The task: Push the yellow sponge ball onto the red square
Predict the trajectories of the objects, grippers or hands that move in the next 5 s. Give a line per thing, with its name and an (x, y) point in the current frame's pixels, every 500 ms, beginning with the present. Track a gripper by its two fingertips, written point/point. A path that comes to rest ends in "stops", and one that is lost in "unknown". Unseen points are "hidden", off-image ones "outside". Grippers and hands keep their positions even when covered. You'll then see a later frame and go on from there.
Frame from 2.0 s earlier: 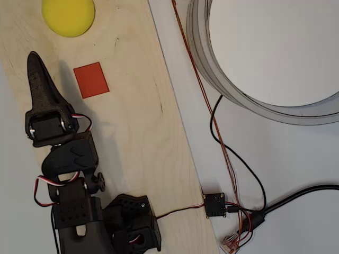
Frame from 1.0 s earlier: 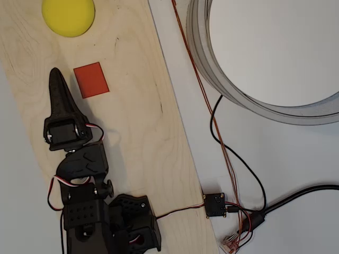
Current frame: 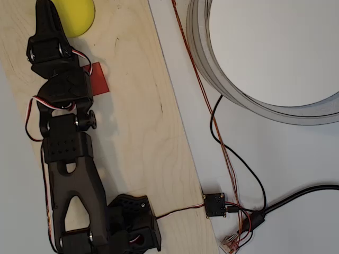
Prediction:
yellow sponge ball: (68, 11) (68, 11) (69, 10) (69, 10) (69, 12) (70, 16) (71, 20) (70, 19) (69, 15) (68, 12) (68, 12)
gripper: outside outside outside outside outside (76, 18)/(78, 9) (78, 37)/(81, 28) (76, 50)/(78, 39) (69, 39)/(69, 25) (57, 5)/outside outside

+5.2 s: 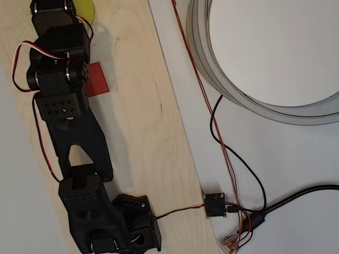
yellow sponge ball: (68, 12) (68, 12) (68, 12) (68, 12) (67, 16) (69, 27) (74, 47) (80, 67) (85, 77) stops
gripper: outside outside outside outside (68, 22)/(70, 9) (71, 45)/(74, 33) (73, 76)/(77, 63) (69, 83)/(74, 70) (68, 76)/(71, 61) (58, 38)/(58, 23) (34, 27)/(31, 14)

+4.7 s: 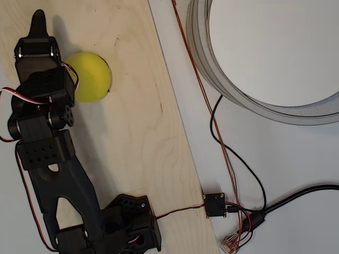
yellow sponge ball: (86, 77) (86, 77) (86, 77) (86, 77) (87, 76) (89, 77) (91, 78) (91, 78) (91, 78) (91, 80) (92, 83)
gripper: (42, 29)/(39, 15) (42, 36)/(40, 23) (50, 45)/(49, 33) (53, 55)/(52, 43) (60, 57)/(59, 46) (64, 61)/(62, 51) (58, 47)/(56, 37) (79, 32)/(77, 22) (78, 38)/(78, 28) (80, 46)/(80, 37) (80, 55)/(81, 46)

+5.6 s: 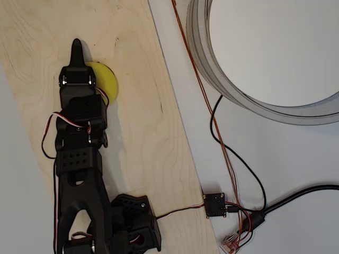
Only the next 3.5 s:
gripper: (77, 50)/(77, 41) (64, 22)/(61, 13) outside outside outside outside outside (3, 2)/outside

